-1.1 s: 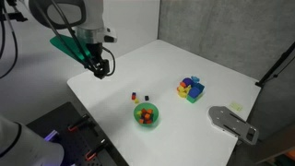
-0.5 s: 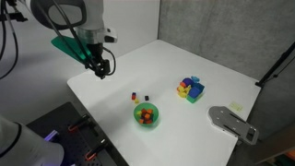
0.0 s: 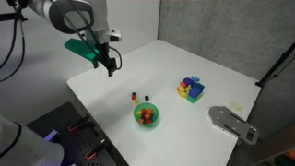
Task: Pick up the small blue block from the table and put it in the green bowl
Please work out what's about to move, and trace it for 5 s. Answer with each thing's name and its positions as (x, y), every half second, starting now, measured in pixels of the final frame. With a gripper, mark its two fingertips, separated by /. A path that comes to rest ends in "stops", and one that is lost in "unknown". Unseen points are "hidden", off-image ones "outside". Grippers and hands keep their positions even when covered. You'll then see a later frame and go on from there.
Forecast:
small blue block: (134, 94) (134, 94) (134, 94) (134, 94) (134, 94) (134, 94) (134, 94) (134, 94) (134, 94) (136, 91) (143, 88)
gripper: (110, 77)/(97, 69) (120, 79)/(108, 73) (130, 80)/(117, 78) (136, 82)/(123, 81) (138, 85)/(127, 84) (138, 91)/(127, 89) (140, 93)/(129, 92) (139, 94)/(129, 93) (136, 95)/(132, 95) (138, 91)/(135, 91) (146, 89)/(142, 89)

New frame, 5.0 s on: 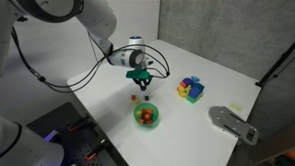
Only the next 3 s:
small blue block: (143, 88) (151, 97) (149, 110) stops
gripper: (146, 89)/(142, 89) (154, 97)/(150, 96) (153, 104)/(147, 101) (152, 99)/(142, 92) (146, 85)/(135, 78) (135, 68)/(125, 61) (130, 62)/(119, 54)

